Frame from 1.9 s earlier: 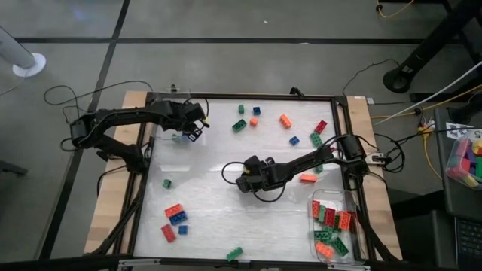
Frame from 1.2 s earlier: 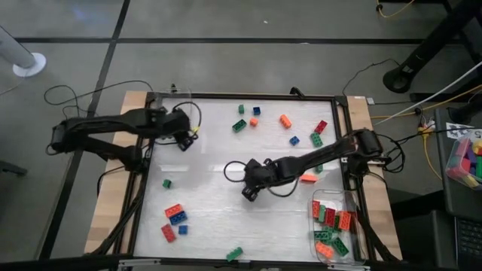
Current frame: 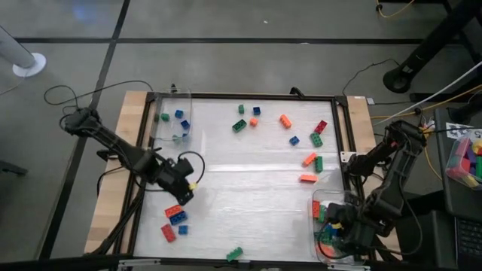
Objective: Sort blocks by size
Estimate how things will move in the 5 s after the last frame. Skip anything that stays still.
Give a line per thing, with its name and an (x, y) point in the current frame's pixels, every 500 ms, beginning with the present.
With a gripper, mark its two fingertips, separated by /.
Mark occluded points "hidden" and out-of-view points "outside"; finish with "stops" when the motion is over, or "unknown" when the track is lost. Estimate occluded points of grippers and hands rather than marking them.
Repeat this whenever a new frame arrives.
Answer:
robot's left gripper: (187, 181)/(192, 190) (163, 181)/(171, 187) (162, 181)/(170, 186) (164, 181)/(171, 185) (180, 179)/(183, 181) (184, 134)/(187, 135) (169, 117)/(177, 118) (173, 116)/(182, 118) stops
robot's right gripper: (337, 232)/(339, 222) (331, 230)/(334, 218) (329, 236)/(332, 224) (326, 234)/(329, 222) (309, 212)/(313, 201) (303, 192)/(306, 181) (300, 183)/(303, 172) (300, 177)/(302, 167) (301, 175)/(303, 164) (308, 180)/(310, 170) (307, 180)/(307, 176)

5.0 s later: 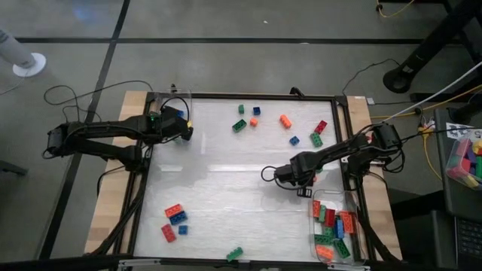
long blue brick: (339, 227) hidden hidden hidden (325, 231) (325, 231) (325, 231) hidden hidden hidden hidden
long orange brick: (308, 178) hidden hidden hidden (314, 223) stops
clear container with small bricks: (172, 118) (172, 119) (173, 120) (175, 122) (182, 128) (183, 126) (179, 125) (164, 121) (168, 119) (171, 120) (173, 120)
robot's left gripper: (175, 118)/(183, 121) (177, 122)/(185, 126) (179, 124)/(186, 128) (187, 150)/(192, 155) (187, 156)/(191, 162) (196, 151)/(199, 159) (186, 148)/(189, 156) (186, 143)/(186, 143) (189, 141)/(189, 141) (189, 139)/(189, 139) (191, 135)/(192, 140)
robot's right gripper: (307, 180)/(307, 176) (306, 189)/(306, 183) (316, 205)/(317, 200) (326, 224)/(328, 215) (325, 226)/(328, 215) (324, 225)/(327, 215) (322, 224)/(325, 214) stops

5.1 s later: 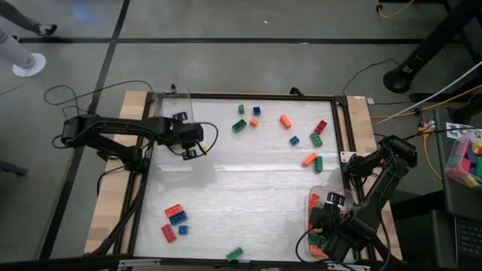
long orange brick: (173, 210) (173, 210) (173, 210) (173, 210) (173, 210) (177, 210) (197, 205) (214, 208) (221, 213) (225, 215) (228, 215)
robot's left gripper: (193, 132)/(194, 137) (183, 174)/(186, 179) (169, 202)/(172, 206) (168, 203)/(170, 208) (168, 202)/(170, 207) (174, 210)/(174, 212) (191, 200)/(191, 200) (218, 205)/(218, 205) (220, 213)/(220, 213) (229, 210)/(229, 210) (230, 212)/(230, 212)
robot's right gripper: (319, 223)/(322, 213) (312, 228)/(314, 218) (307, 234)/(308, 222) (306, 235)/(307, 224) (306, 235)/(307, 224) (303, 233)/(303, 222) (281, 227)/(281, 215) (247, 221)/(244, 213) (233, 219)/(226, 212) stops

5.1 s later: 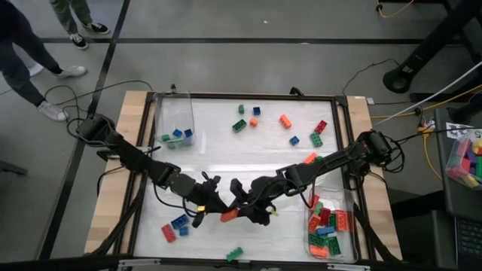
long blue brick: (325, 230) (325, 230) (325, 230) (325, 230) hidden (327, 233) (332, 238) stops
long orange brick: (229, 215) (229, 216) (267, 220) (290, 222) hidden hidden (317, 227) stops
robot's left gripper: (231, 212)/(231, 212) (233, 206)/(231, 213) (227, 200)/(223, 211) (224, 200)/(221, 210) (220, 199)/(217, 209) stops
robot's right gripper: (232, 217)/(228, 213) (233, 219)/(229, 215) (260, 220)/(256, 215) (306, 226)/(305, 220) (329, 227)/(330, 221) (330, 228)/(332, 217) (315, 198)/(316, 186) (301, 153)/(305, 143) (290, 135)/(296, 130) (292, 140)/(299, 135) (292, 145)/(298, 140)

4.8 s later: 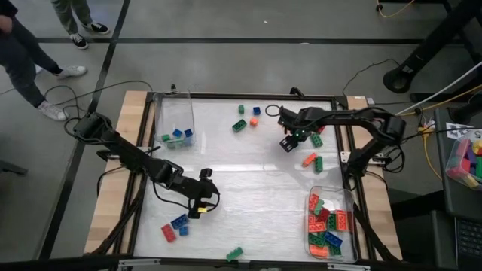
robot's left gripper: (220, 195)/(217, 205) (220, 195)/(217, 205) (223, 183)/(223, 193) (226, 164)/(229, 174) (231, 160)/(234, 171) (233, 156)/(236, 167) (233, 159)/(235, 170) (230, 158)/(233, 169) (233, 154)/(236, 165) (236, 152)/(238, 163) (236, 152)/(238, 159)
robot's right gripper: (292, 143)/(298, 138) (291, 144)/(295, 140) (260, 155)/(263, 152) (236, 164)/(236, 160) (234, 168)/(234, 163) (233, 165)/(232, 160) stops

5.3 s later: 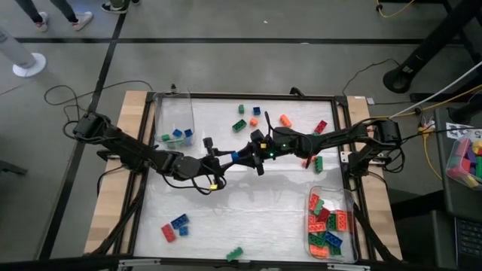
small blue brick: (235, 157) (231, 154) (213, 141) (191, 124) hidden hidden hidden hidden (185, 121) hidden hidden
small orange brick: (254, 122) (254, 122) (254, 122) (254, 122) (254, 122) (254, 122) (254, 122) (247, 124) (226, 120) (203, 120) (185, 120)
robot's left gripper: (236, 152)/(238, 159) (236, 153)/(238, 160) (216, 138)/(219, 144) (177, 116)/(183, 120) (170, 118)/(180, 122) (174, 118)/(184, 123) (176, 120)/(185, 124) (179, 123)/(188, 128) (187, 128)/(195, 135) (182, 129)/(188, 135) (181, 130)/(186, 137)
robot's right gripper: (232, 162)/(232, 157) (232, 163)/(232, 154) (235, 138)/(237, 131) (245, 125)/(253, 117) (248, 125)/(256, 117) (249, 124)/(257, 117) (252, 123)/(256, 119) (244, 127)/(247, 124) (224, 122)/(226, 118) (193, 116)/(196, 112) (182, 121)/(185, 116)

